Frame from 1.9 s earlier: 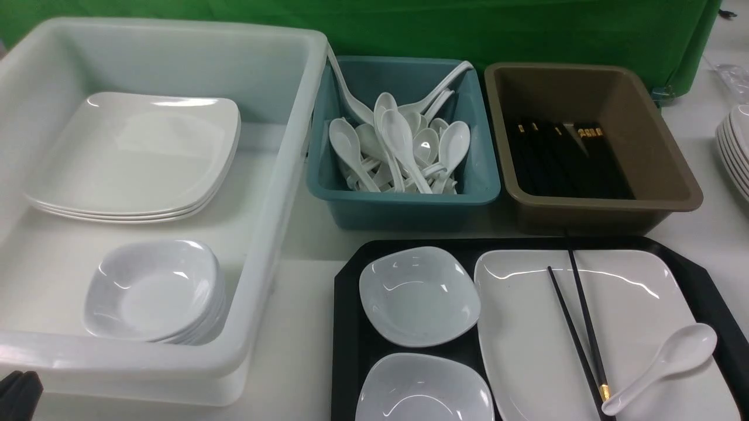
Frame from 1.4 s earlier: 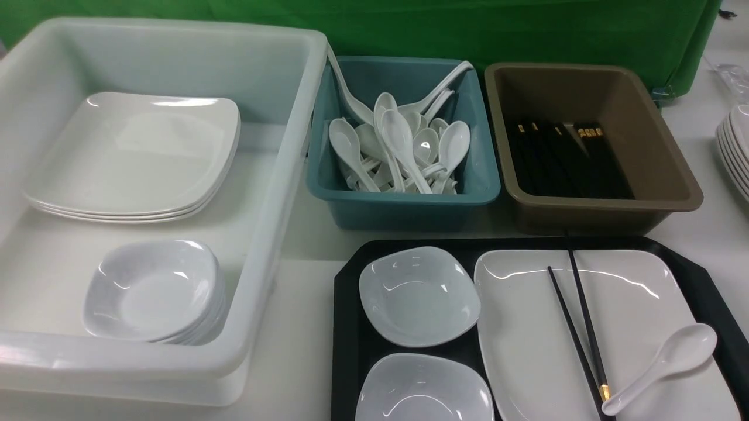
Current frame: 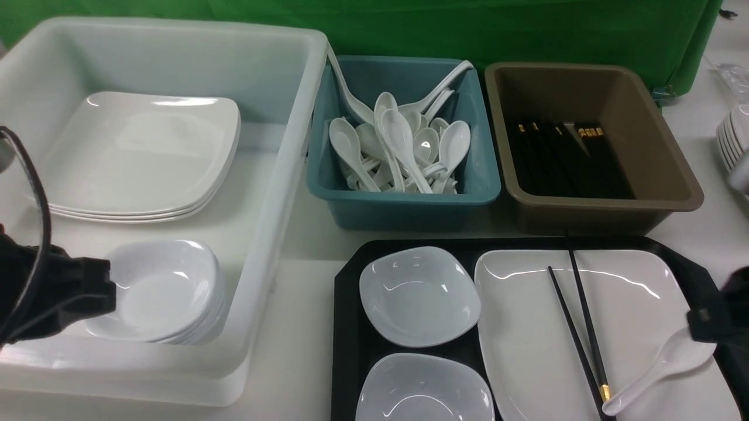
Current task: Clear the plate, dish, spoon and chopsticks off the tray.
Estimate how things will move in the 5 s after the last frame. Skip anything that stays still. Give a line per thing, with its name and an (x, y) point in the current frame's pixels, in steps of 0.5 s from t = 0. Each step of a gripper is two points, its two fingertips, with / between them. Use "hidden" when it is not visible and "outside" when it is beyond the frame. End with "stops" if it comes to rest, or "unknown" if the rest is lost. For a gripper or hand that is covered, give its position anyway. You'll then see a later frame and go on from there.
pair of black chopsticks: (584, 339) (584, 339) (582, 339) (578, 253) (574, 166) (570, 80) (580, 99) (580, 151) (580, 161) stops
white soup spoon: (667, 365) (667, 365) (667, 365) (642, 373) (616, 380) (591, 388) (591, 388) (591, 388) (591, 388) (590, 388) (568, 358)
robot's left gripper: (101, 296)/(103, 296) (101, 314)/(103, 313) (101, 308)/(103, 308) (100, 306)/(102, 306) (100, 302)/(102, 302) (100, 303)/(102, 303) stops
robot's right gripper: (697, 286)/(721, 284) (567, 299)/(622, 287) (561, 318)/(578, 315) (522, 269)/(533, 269) (510, 192)/(521, 193) (591, 14)/(604, 16) (599, 60)/(614, 63) (588, 99)/(612, 101) (593, 291)/(640, 284) (541, 342)/(600, 334) (537, 326)/(573, 322)

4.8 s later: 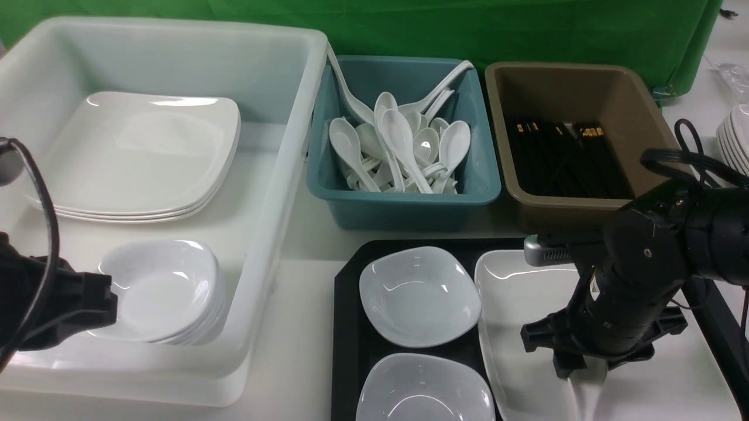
white soup spoon: (588, 388) (527, 284) (440, 120) (433, 156) stops
small white dish: (425, 407) (425, 407) (425, 407) (425, 407) (425, 407) (427, 410) (429, 413) (430, 408) (419, 352) (299, 262) (145, 249)
robot's left gripper: (102, 308)/(104, 308) (102, 308)/(104, 308) (106, 308)/(108, 307) (201, 294)/(201, 294) (386, 388)/(386, 388) (390, 347)/(411, 366) (381, 352)/(422, 387) (382, 385)/(398, 397) (401, 330)/(403, 331) (172, 150)/(175, 149) (87, 268)/(93, 265)
robot's right gripper: (547, 341)/(583, 336) (500, 199)/(536, 197) (426, 35)/(459, 38) (492, 1)/outside (722, 93)/(724, 92) outside outside outside outside outside outside

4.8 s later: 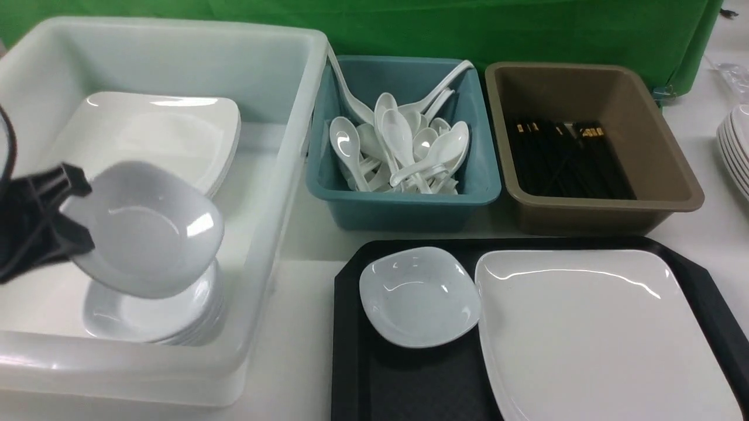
small white dish: (144, 229) (147, 278) (147, 288) stops
small white dish: (419, 296) (419, 296) (419, 296) (419, 296) (423, 296) (406, 287) (378, 228) (159, 212) (133, 260) (147, 284) (147, 284)
robot's left gripper: (79, 236)/(81, 235) (39, 283)/(85, 266) (279, 191)/(282, 191) (422, 335)/(437, 354) (413, 325)/(441, 369) (436, 319)/(439, 324) (449, 254)/(450, 255) (136, 153)/(138, 153) (158, 231)/(180, 237) (380, 182)/(393, 182) (472, 255)/(499, 257)

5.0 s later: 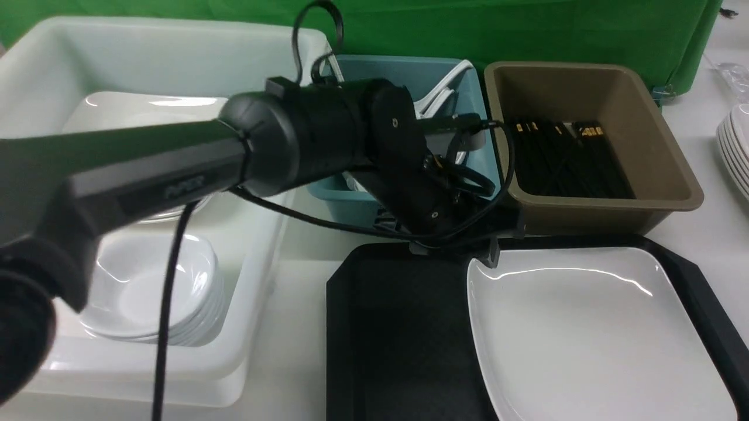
large white square plate: (594, 343) (594, 343) (611, 354) (574, 329) (439, 251) (282, 162) (125, 74) (118, 96) (135, 133) (132, 150) (132, 150)
robot's left gripper: (472, 255)/(499, 257) (470, 277)/(516, 282) (508, 288)/(517, 290) (511, 217)/(513, 217) (448, 124)/(450, 124) outside outside (17, 115)/(18, 113) outside/(21, 124) outside outside

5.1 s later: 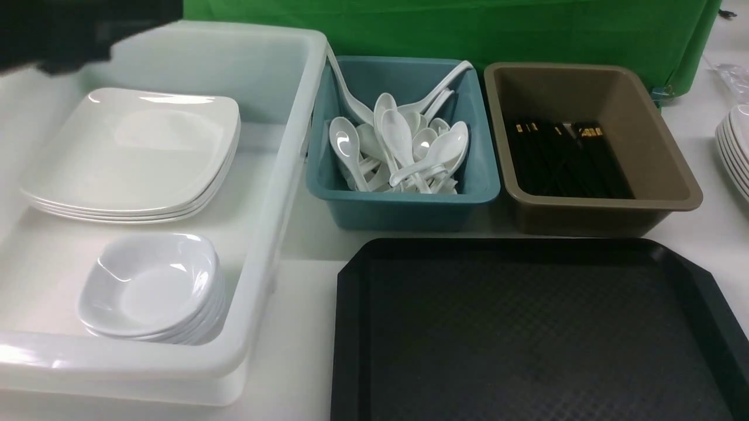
robot's left gripper: outside (13, 239)/(14, 240) (37, 295)/(39, 296) outside (16, 379)/(18, 379) (21, 379)/(23, 379) stops

